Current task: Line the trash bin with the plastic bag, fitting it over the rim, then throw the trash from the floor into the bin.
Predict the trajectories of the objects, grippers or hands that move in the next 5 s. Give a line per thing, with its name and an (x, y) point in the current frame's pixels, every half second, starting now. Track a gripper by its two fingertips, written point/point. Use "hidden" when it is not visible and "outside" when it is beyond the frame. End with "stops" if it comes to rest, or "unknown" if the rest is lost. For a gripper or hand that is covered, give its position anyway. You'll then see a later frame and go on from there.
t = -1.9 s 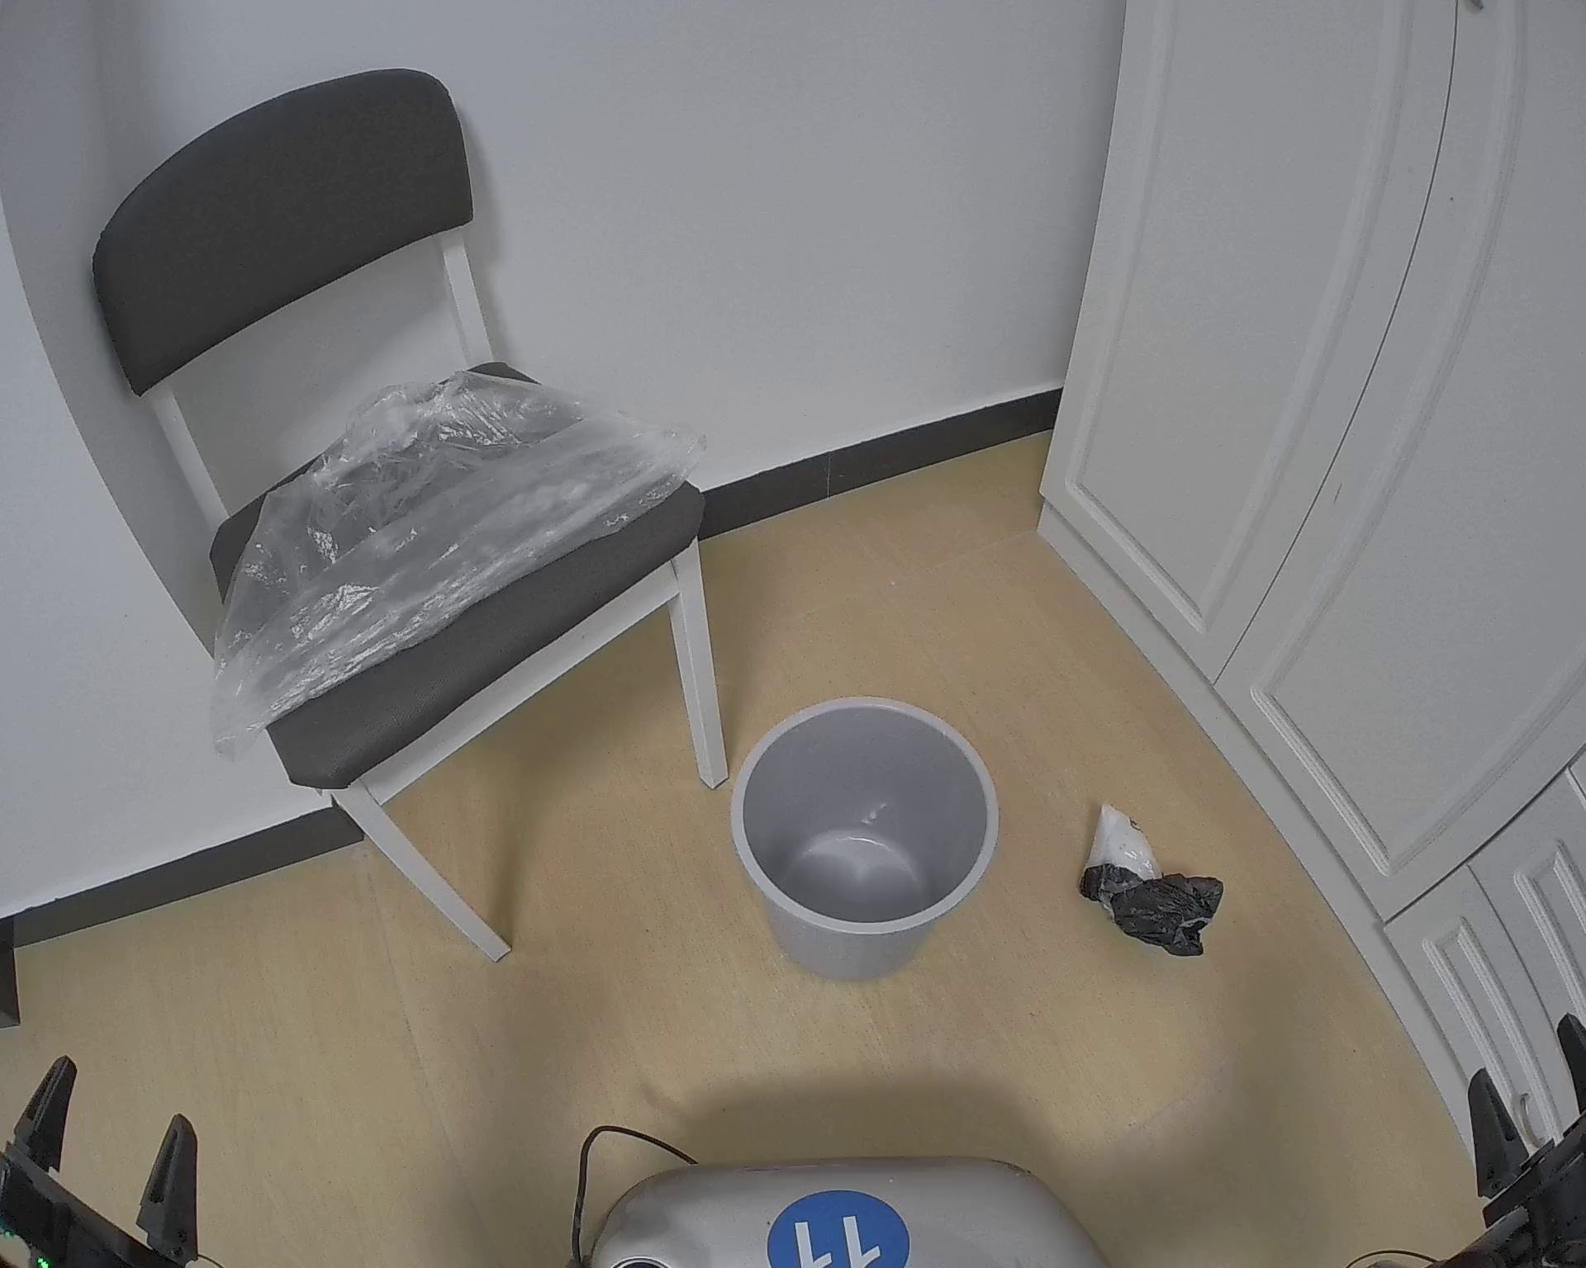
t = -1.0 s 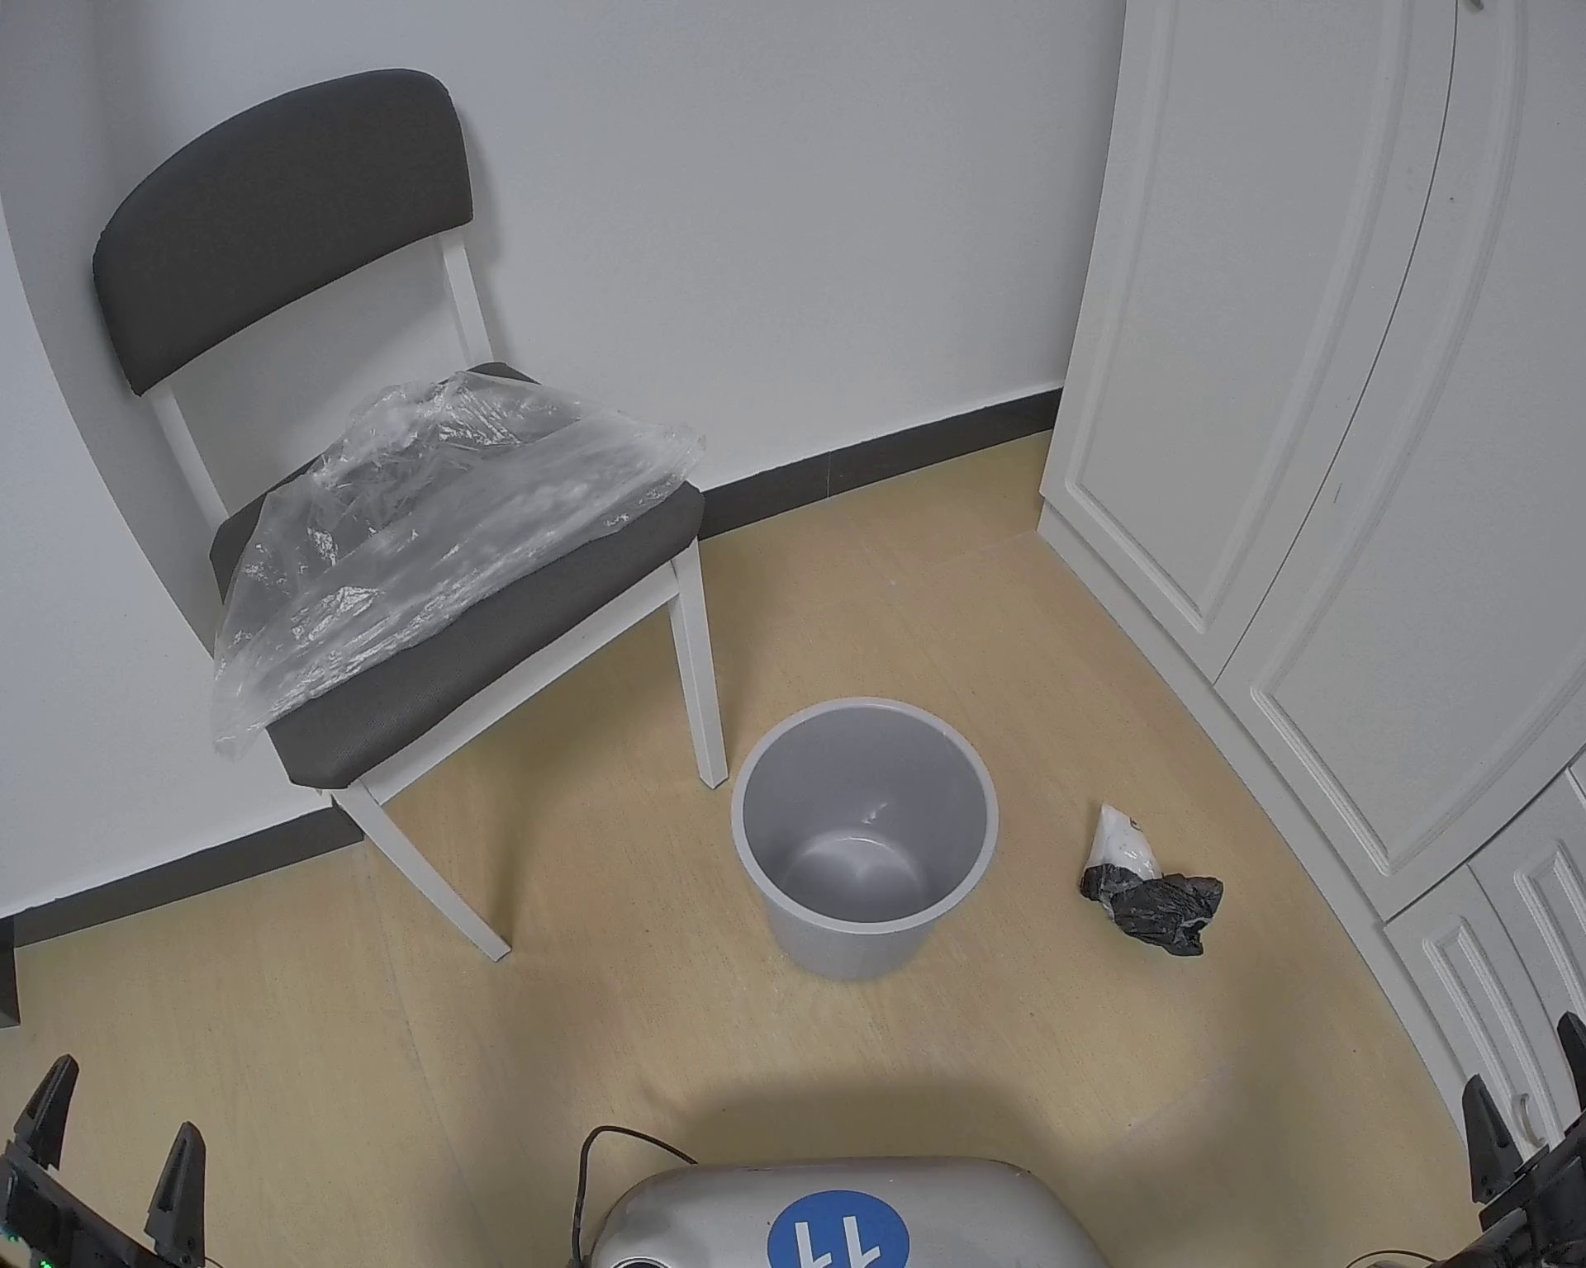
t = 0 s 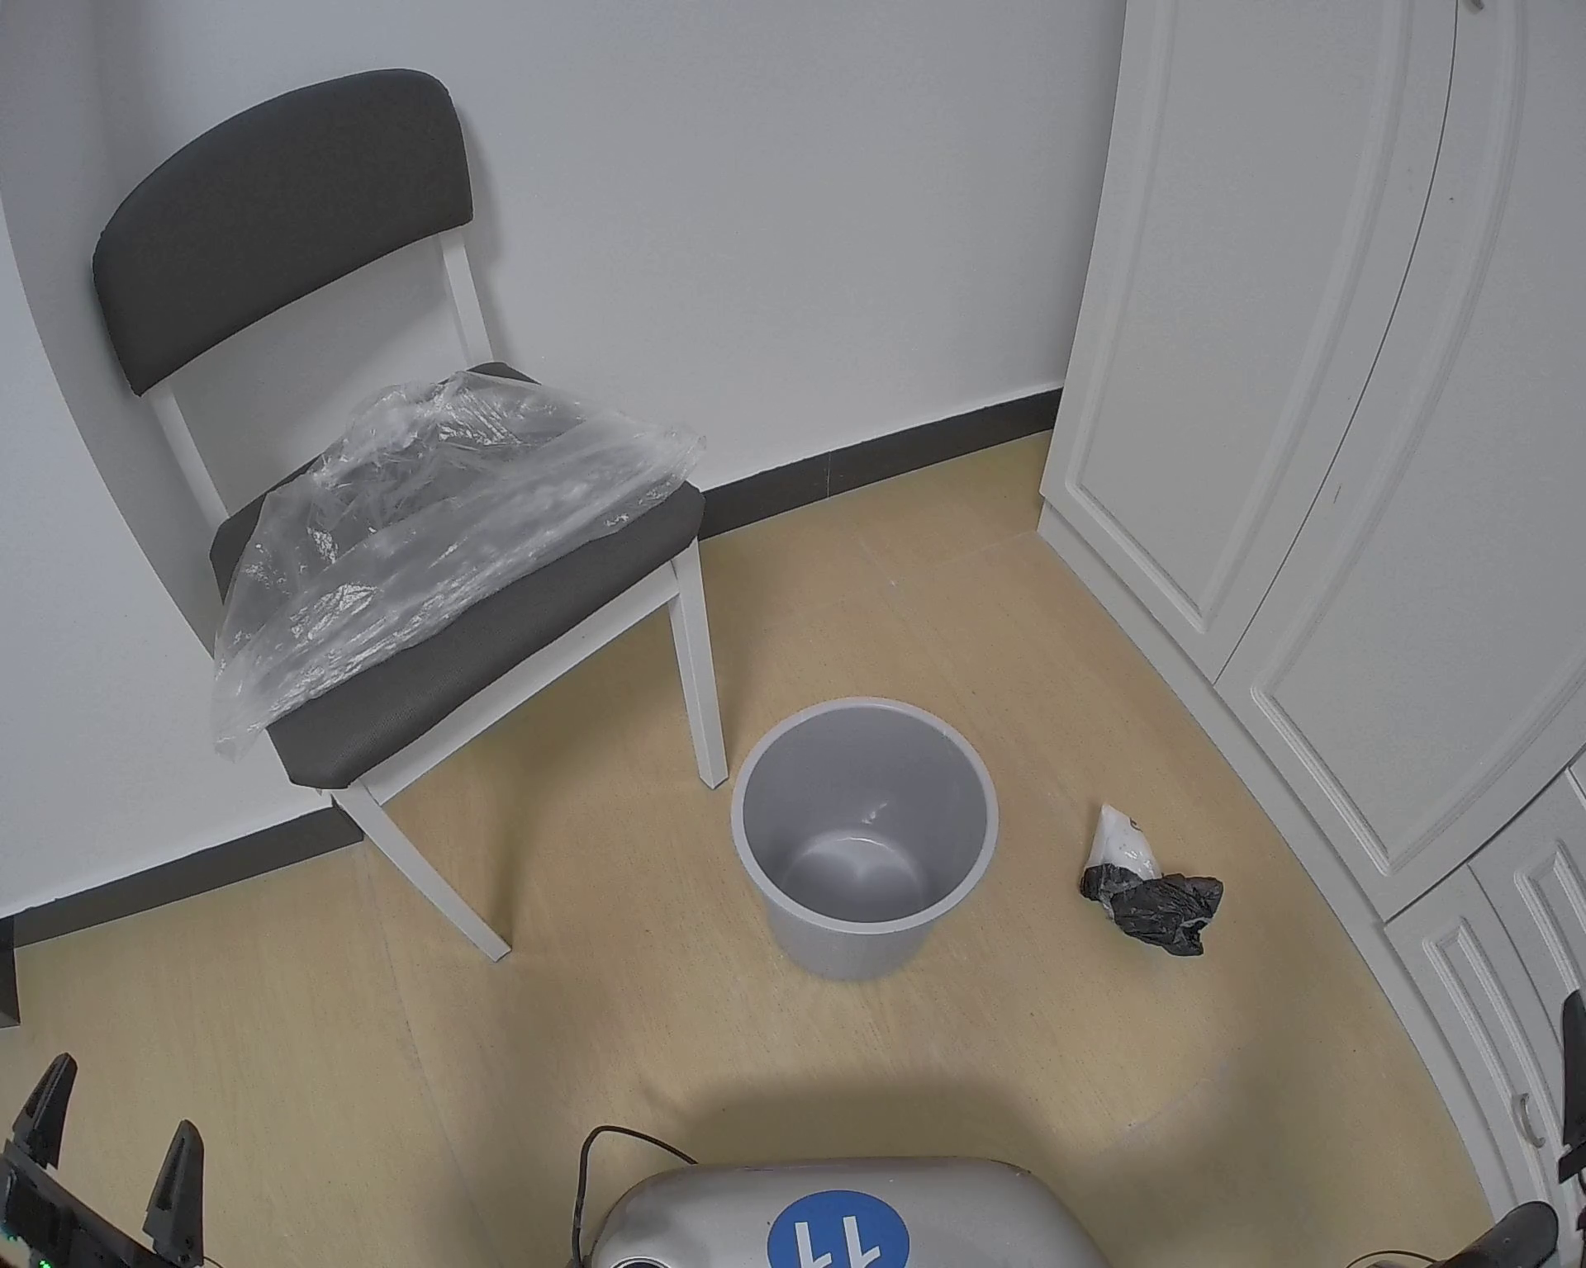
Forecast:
robot's left gripper: (71, 1061)/(187, 1123) outside/(72, 1046) outside/(67, 932) (53, 826)/(183, 928) (111, 773)/(232, 869) (143, 726)/(254, 798) (126, 714)/(227, 783) (123, 677)/(222, 735) (144, 631)/(244, 678) (115, 472)/(226, 498) (183, 611)/(296, 665)
robot's right gripper: (1572, 997)/outside outside outside (1554, 503)/outside (1536, 512)/outside (1538, 513)/outside (1577, 500)/outside outside outside outside outside

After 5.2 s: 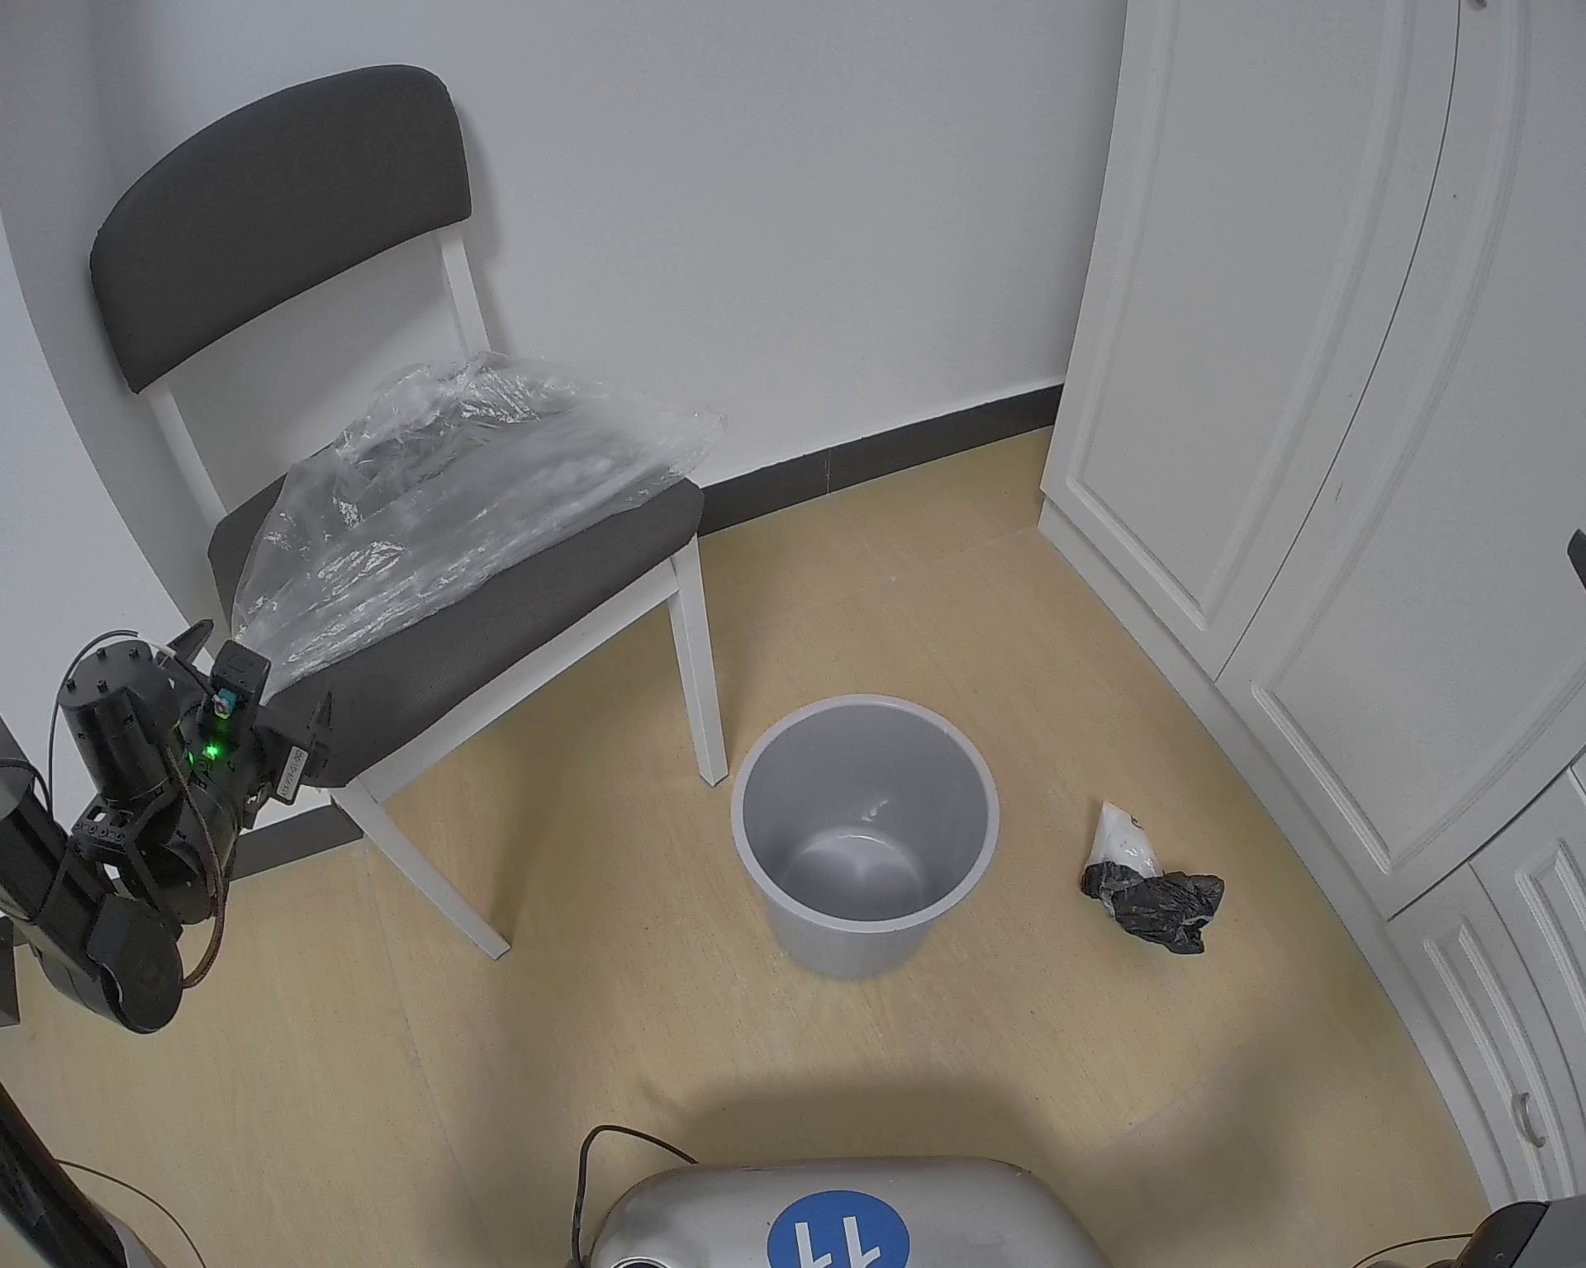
clear plastic bag: (449, 508) (449, 508) (459, 498) (454, 500) (449, 502) (446, 509) (446, 526) (446, 542) stops
robot's left gripper: (206, 632)/(319, 692) (228, 623)/(337, 679) (197, 545)/(304, 585) (167, 521)/(274, 556) (182, 540)/(284, 573) (232, 591)/(238, 593) (242, 619)/(249, 621) (199, 617)/(321, 667) (219, 644)/(338, 702) (228, 662)/(344, 726) (217, 648)/(328, 707)

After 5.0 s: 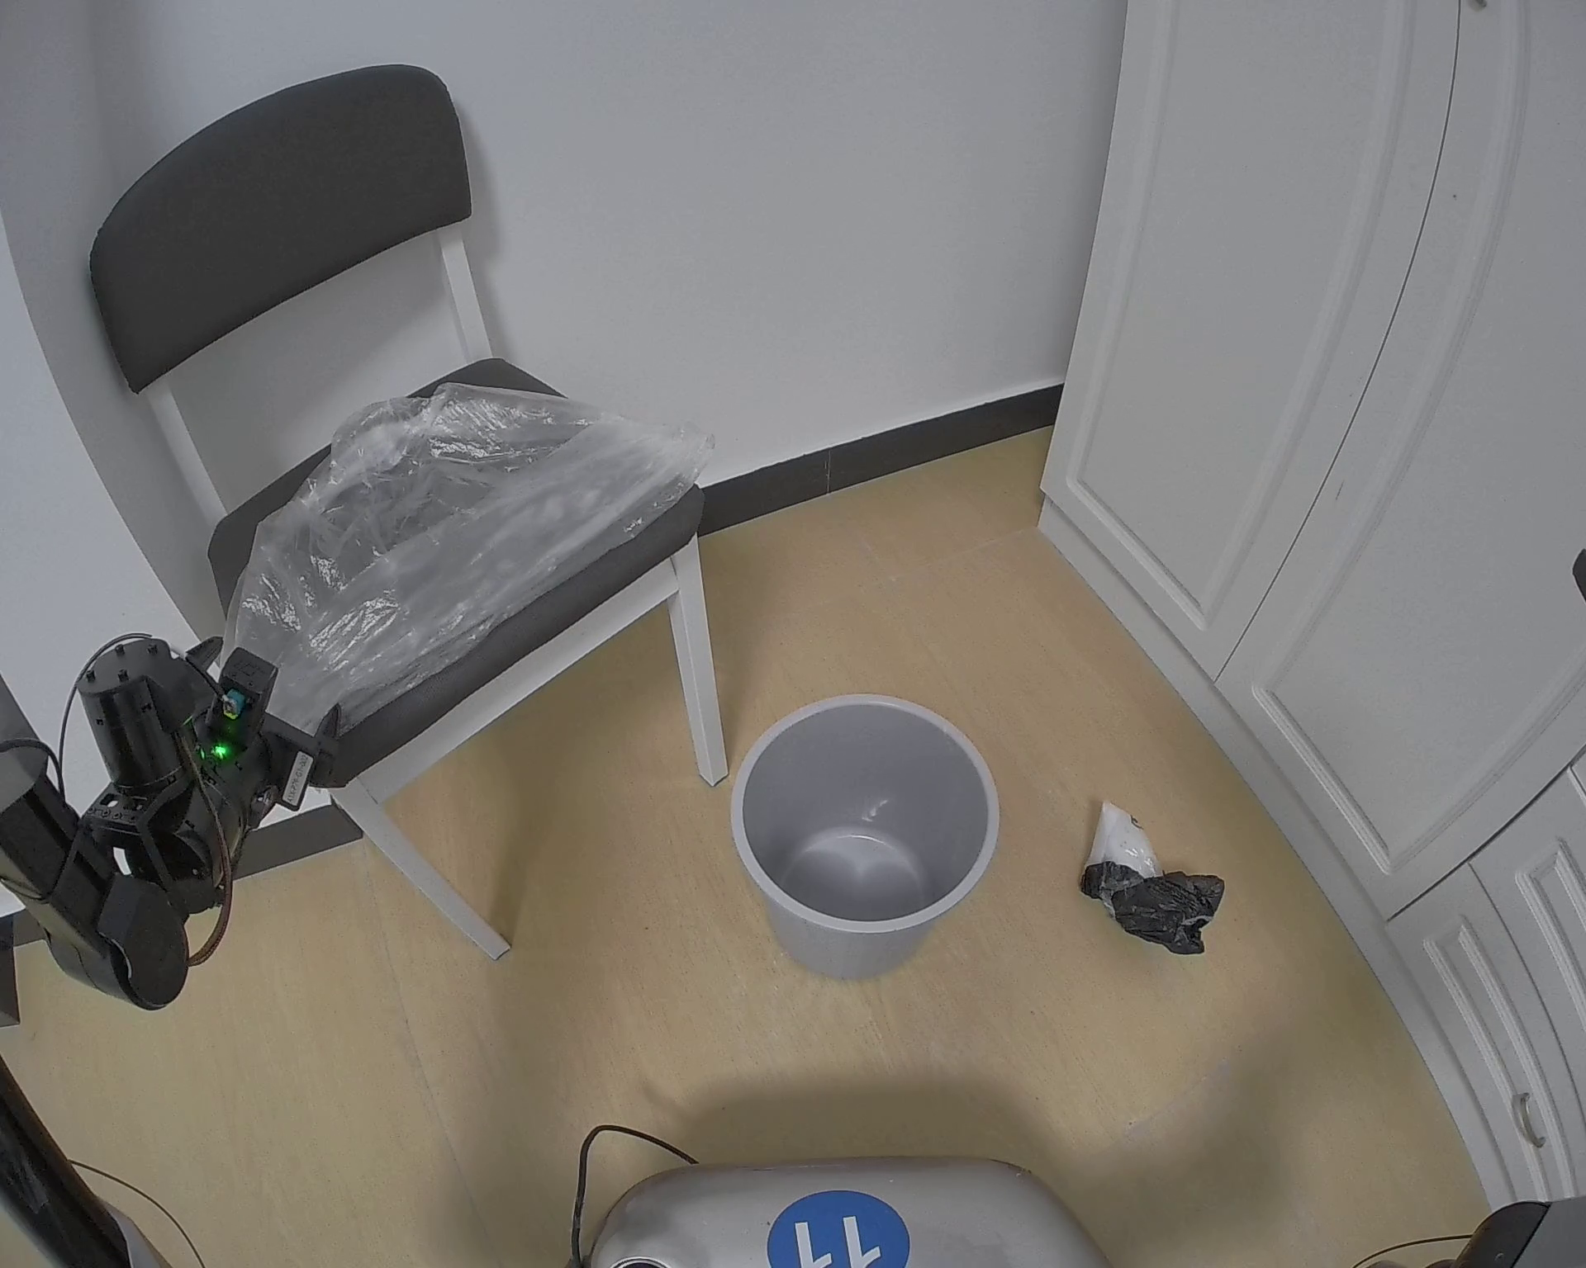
clear plastic bag: (446, 542) (466, 549) (486, 556) (505, 562) (528, 560) (545, 558) (576, 558) (623, 588) (678, 665) (700, 731) (709, 755)
robot's left gripper: (217, 648)/(328, 707) (263, 674)/(289, 688) (278, 628)/(285, 632) (364, 529)/(372, 532) (378, 492)/(386, 494) (389, 478)/(397, 479) (440, 463)/(448, 463) (494, 409)/(504, 409) (537, 369)/(547, 367) (543, 331)/(553, 328) (540, 323)/(551, 320)
robot's right gripper: (1584, 560)/outside (1582, 565)/outside (1535, 597)/outside (1357, 719)/(1435, 706) (1308, 817)/(1418, 753) (1299, 772)/(1394, 744) (1137, 794)/(1239, 792) (1029, 814)/(1135, 832) (992, 857)/(1101, 876) (960, 916)/(1070, 930) (953, 913)/(1063, 926)

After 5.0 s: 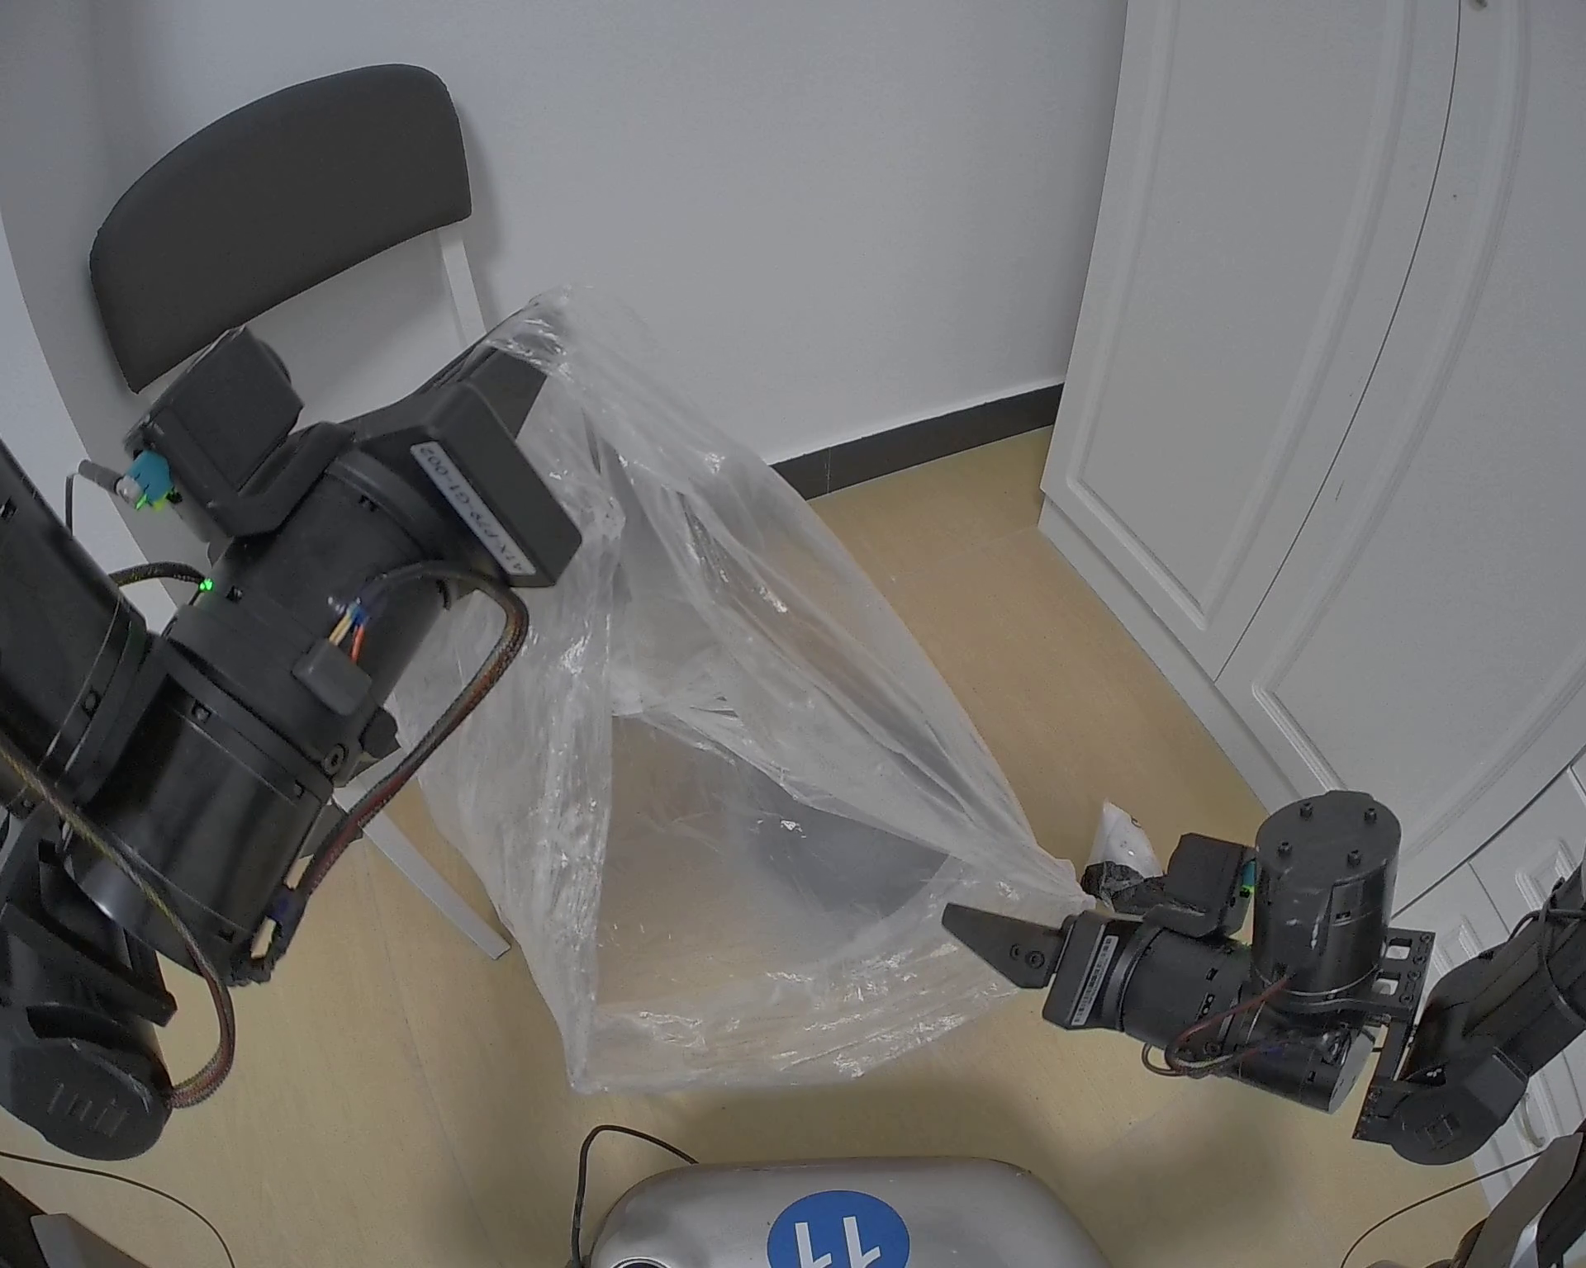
clear plastic bag: (709, 755) (692, 745) (672, 731) (664, 736) (677, 748) (708, 753) (740, 758) (772, 763) (803, 768) (835, 773) (877, 762)
robot's left gripper: (540, 323)/(551, 320) (548, 324)/(559, 320) (536, 312)/(547, 308) (543, 319)/(555, 315) (548, 323)/(559, 319) (549, 327)/(560, 323) (552, 341)/(563, 337) (551, 388)/(562, 385) (546, 390)/(557, 387) (556, 419)/(568, 417) (600, 580)/(611, 581)
robot's right gripper: (953, 913)/(1063, 926) (836, 956)/(951, 960) (741, 917)/(849, 964) (728, 894)/(827, 958) (702, 960)/(810, 1012) (727, 964)/(793, 997) (779, 970)/(785, 972) (844, 937)/(851, 936) (859, 960)/(866, 958) (927, 924)/(934, 922) (1075, 783)/(1082, 782)

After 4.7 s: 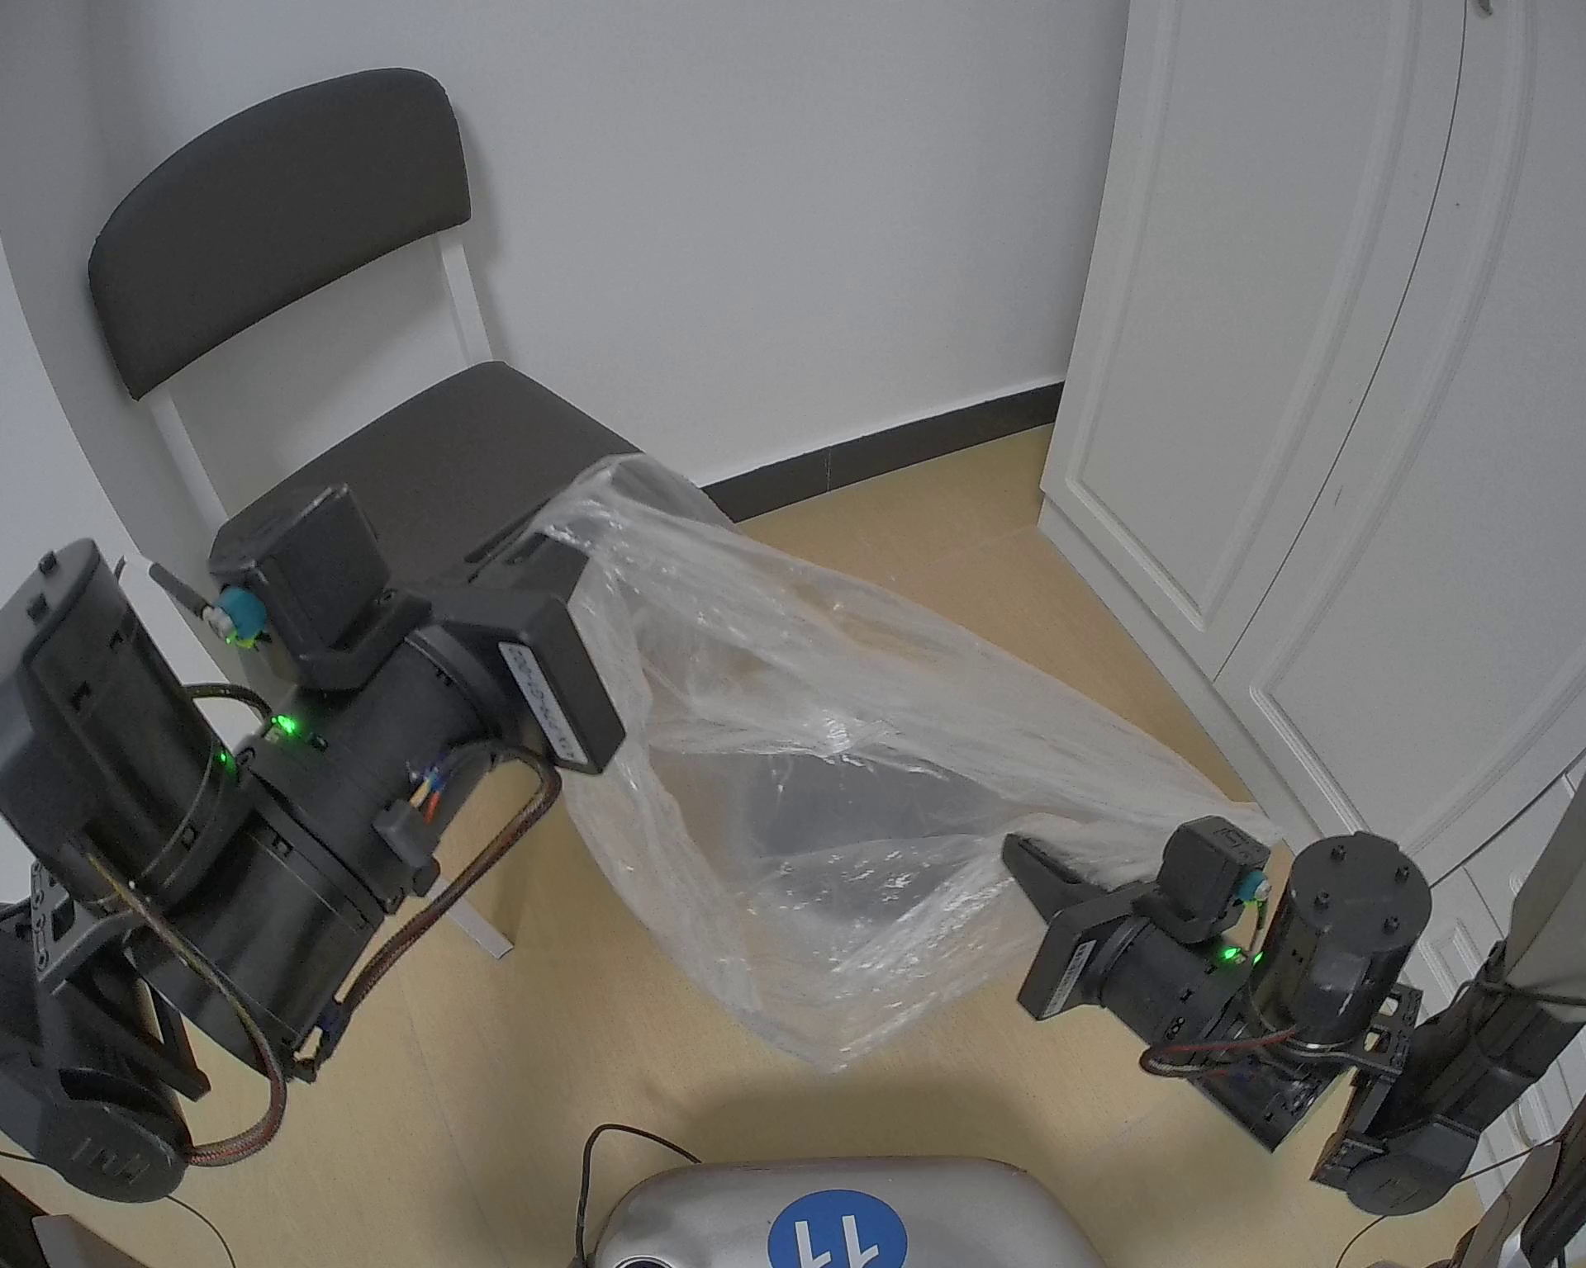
clear plastic bag: (848, 775) (897, 753) (887, 748) (880, 741) (873, 734) (868, 729) (873, 732) (877, 736) (876, 771) (888, 780) (910, 772)
robot's left gripper: (581, 504)/(593, 504) (602, 599)/(613, 600) (577, 620)/(586, 621) (532, 628)/(541, 629) (501, 627)/(510, 629) (487, 626)/(496, 628) (537, 574)/(546, 575) (678, 630)/(687, 632) (725, 641)/(734, 642) (777, 630)/(786, 631) (828, 624)/(836, 625)
robot's right gripper: (1010, 843)/(1017, 842) (1087, 762)/(1094, 762) (1112, 744)/(1119, 744) (1152, 779)/(1158, 778) (1188, 759)/(1195, 759) (1224, 727)/(1230, 726) (1177, 628)/(1183, 628) (1037, 706)/(1043, 706) (984, 743)/(990, 742) (969, 753)/(975, 753) (989, 766)/(995, 766)

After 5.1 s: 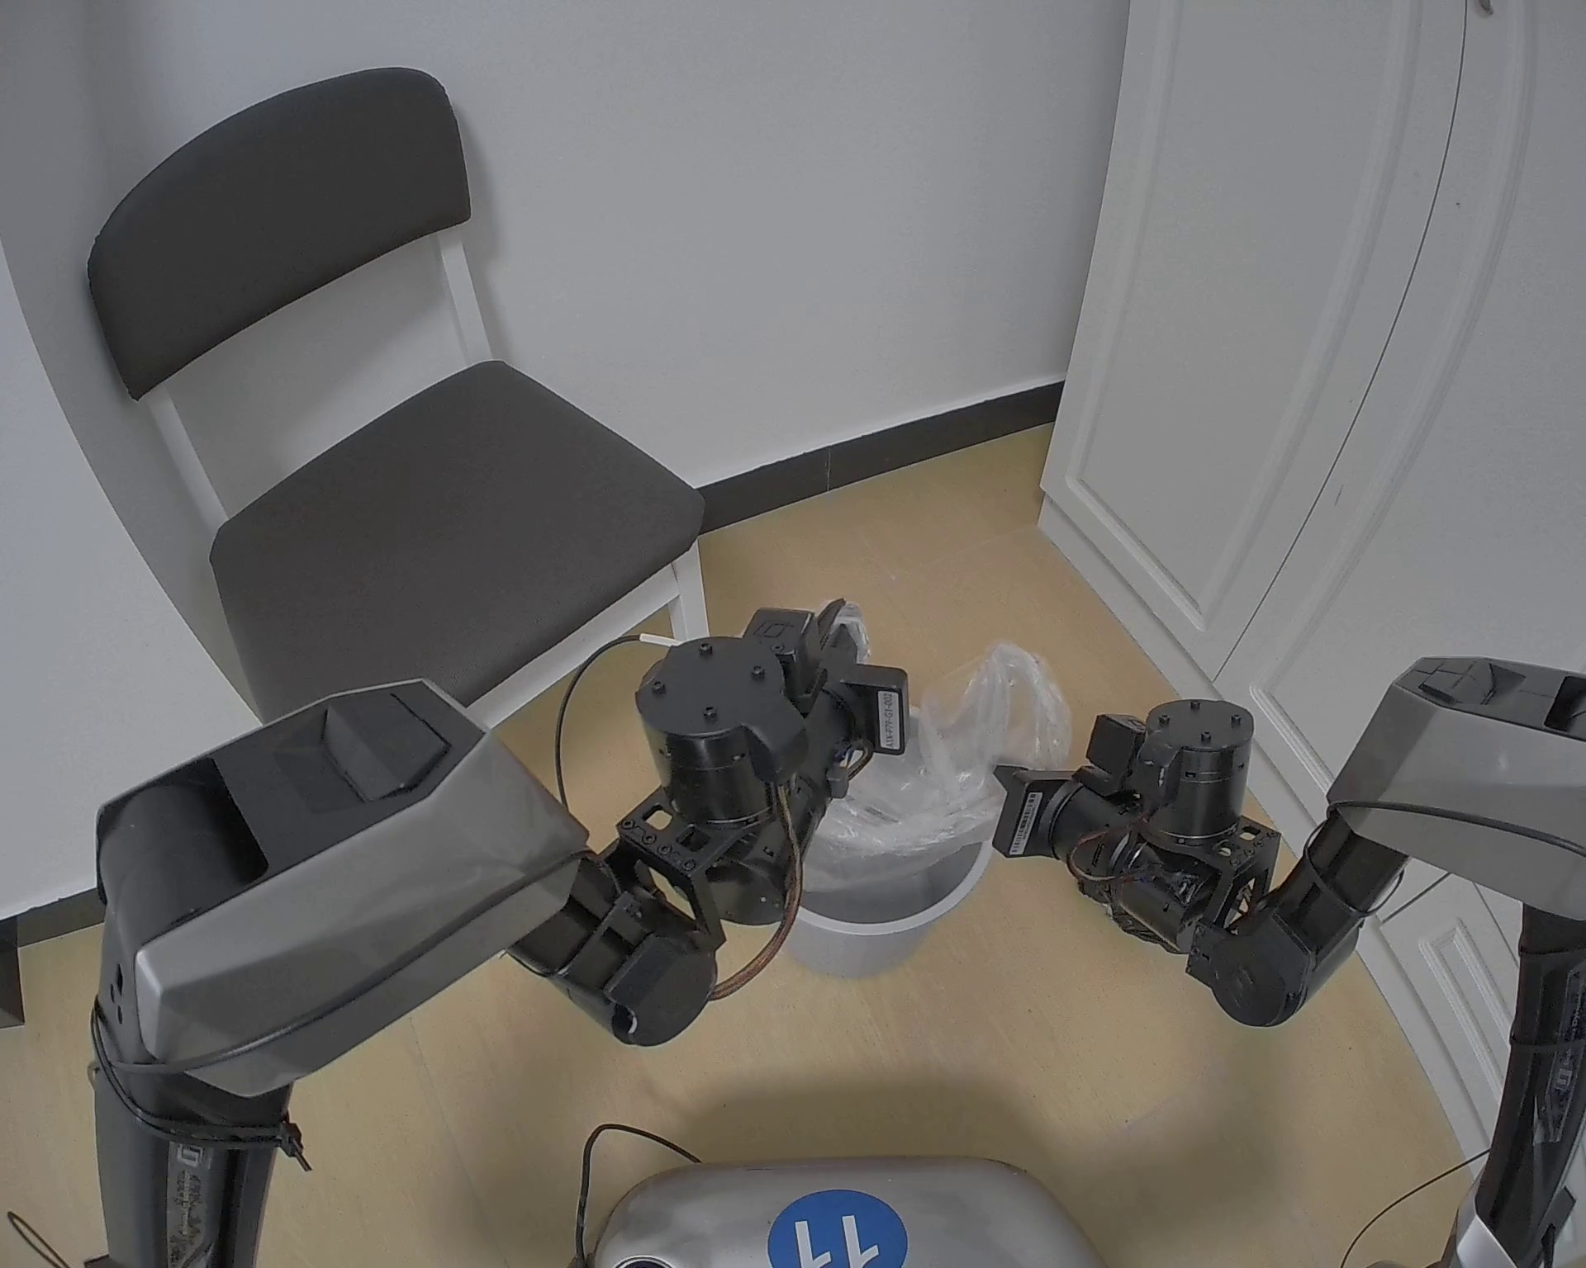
clear plastic bag: (914, 770) (929, 768) (897, 794) (903, 794) (931, 788) (953, 795) (937, 801) (926, 818) (916, 818) stops
robot's left gripper: (840, 612)/(848, 612) (850, 628)/(858, 629) (816, 660)/(823, 660) (824, 663)/(831, 663) (826, 703)/(833, 703) (875, 732)/(881, 732) (776, 728)/(782, 728) (703, 722)/(709, 724) (660, 723)/(667, 724) (634, 718)/(640, 720) (609, 716)/(616, 718)
robot's right gripper: (998, 762)/(1003, 762) (1029, 752)/(1034, 753) (953, 815)/(958, 815) (986, 783)/(991, 784) (1035, 773)/(1039, 774) (1047, 777)/(1052, 778) (1074, 791)/(1079, 791) (1121, 816)/(1125, 816) (1137, 824)/(1141, 824) stops

